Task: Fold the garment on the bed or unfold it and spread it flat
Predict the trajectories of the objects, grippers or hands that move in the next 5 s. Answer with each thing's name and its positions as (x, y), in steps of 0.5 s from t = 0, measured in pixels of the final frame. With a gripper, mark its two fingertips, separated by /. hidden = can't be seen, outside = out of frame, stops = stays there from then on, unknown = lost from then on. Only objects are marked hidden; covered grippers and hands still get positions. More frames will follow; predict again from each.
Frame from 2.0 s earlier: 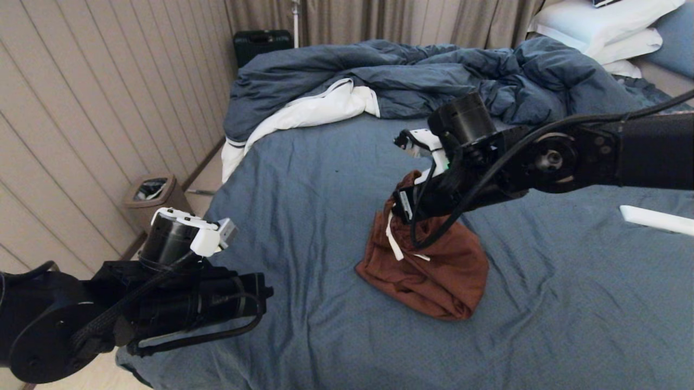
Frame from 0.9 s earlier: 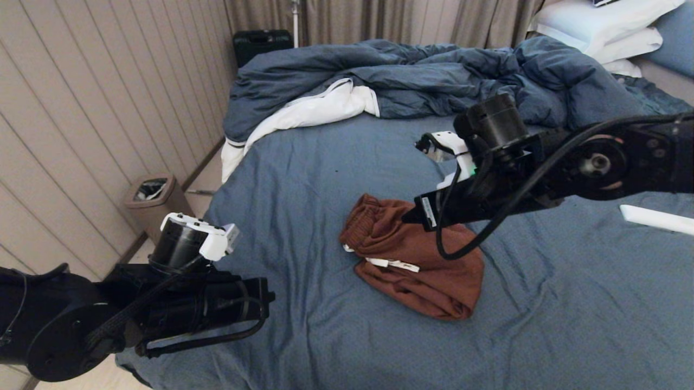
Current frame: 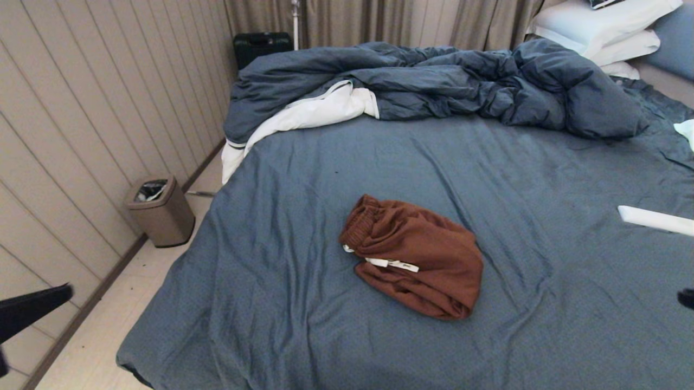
robot's left gripper: (65, 301)/(67, 301) outside outside outside outside outside stops
robot's right gripper: (677, 298)/(679, 297) outside outside outside outside stops

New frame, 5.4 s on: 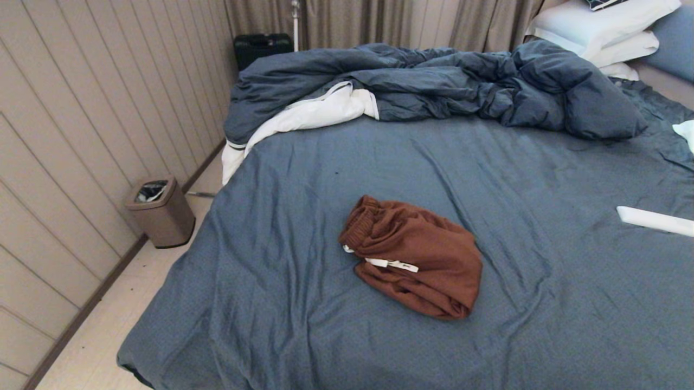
robot's right gripper: outside outside outside outside outside outside outside outside (590, 169)/(592, 169) (462, 210)/(463, 210) (405, 217)/(421, 213)

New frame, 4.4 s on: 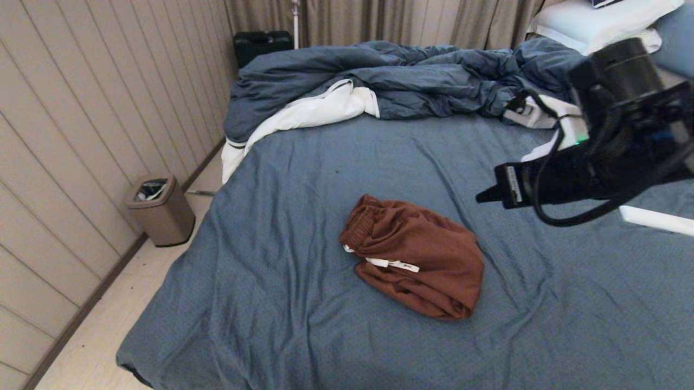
brown drawstring pants: (414, 257) (414, 257) (414, 257) (414, 257) (414, 258) (420, 252) (456, 248) (484, 262) (499, 277) (510, 290) (514, 295)
robot's right gripper: (479, 203)/(480, 202) (416, 218)/(426, 215) (372, 221)/(405, 212) (346, 230)/(386, 218) (355, 239)/(377, 231) (381, 204)/(385, 203) (502, 173)/(508, 172) (599, 240)/(606, 241) (641, 292)/(649, 293) (647, 313)/(687, 323) (641, 275)/outside

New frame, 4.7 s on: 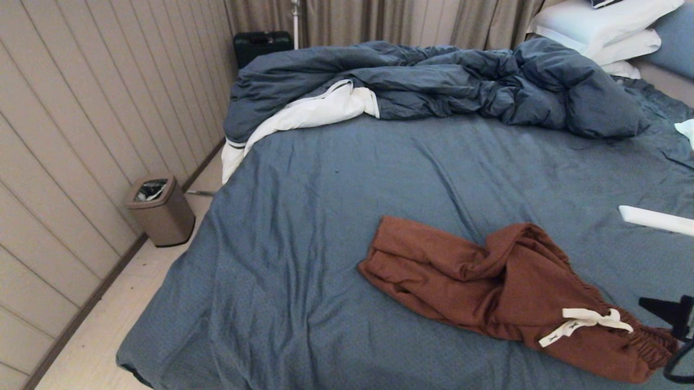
brown drawstring pants: (514, 295) (514, 295) (514, 295) (514, 295) (514, 295) (514, 295) (514, 295) (514, 295) (516, 295) (496, 292) (428, 284)
robot's left gripper: outside outside outside (141, 303)/(142, 303) (305, 280)/(335, 283) (359, 282)/(408, 286) (353, 270)/(404, 271) (350, 267)/(400, 268) (369, 273)/(395, 273) (357, 240)/(359, 240) (296, 249)/(298, 249)
robot's right gripper: (640, 305)/(688, 317) (649, 264)/outside (679, 210)/(681, 211) (644, 185)/(646, 186) (617, 168)/(619, 169) (614, 183)/(615, 183) (619, 193)/(621, 194) (618, 199)/(620, 199) (613, 204)/(615, 204) (617, 203)/(619, 203) (612, 209)/(614, 209)

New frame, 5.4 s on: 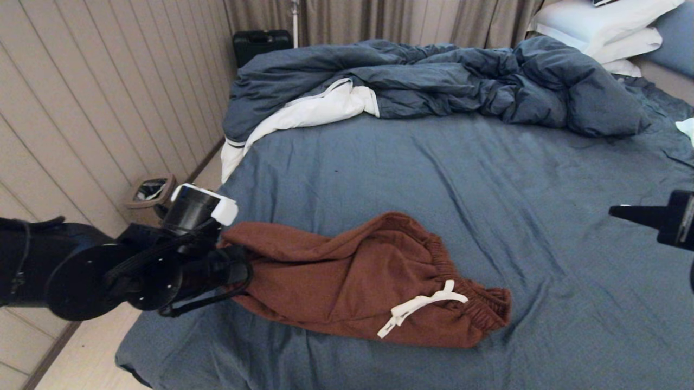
brown drawstring pants: (358, 281) (333, 283) stops
robot's left gripper: (223, 272)/(225, 272) (188, 280)/(205, 277) (166, 265)/(213, 256) (169, 240)/(202, 236) (193, 265)/(195, 265) (206, 245)/(207, 245) (206, 240)/(207, 241) (195, 214)/(196, 214) (183, 268)/(216, 266) (189, 264)/(232, 259) (196, 259)/(231, 254)
robot's right gripper: (608, 213)/(610, 213) (605, 217)/(606, 218) (604, 216)/(605, 217) (585, 217)/(587, 217) (538, 217)/(540, 217) (526, 223)/(528, 223) (520, 240)/(522, 241) (515, 240)/(516, 241) (511, 233)/(512, 234) stops

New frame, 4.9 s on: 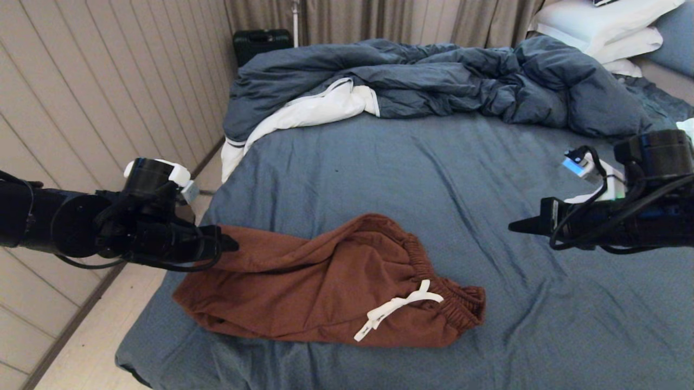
brown drawstring pants: (329, 283) (329, 283) (328, 282) (328, 282) (327, 282) (327, 282) (327, 283) (327, 282) (327, 280) (321, 265) (309, 237)
robot's left gripper: (191, 261)/(235, 255) (213, 250)/(215, 249) (213, 239)/(214, 239) (214, 218)/(215, 217) (218, 221)/(219, 220) (220, 227)/(221, 227) (220, 228)/(221, 228) (220, 227)/(221, 226) (210, 219)/(211, 219) (174, 208)/(176, 208) (133, 164)/(135, 164)
robot's right gripper: (510, 230)/(511, 231) (510, 230)/(512, 231) (511, 227)/(512, 227) (474, 213)/(475, 214) (411, 220)/(429, 222) (393, 239)/(423, 239) (386, 245)/(411, 245) (401, 237)/(403, 237) (415, 224)/(417, 224) (446, 201)/(448, 201) (485, 170)/(487, 170)

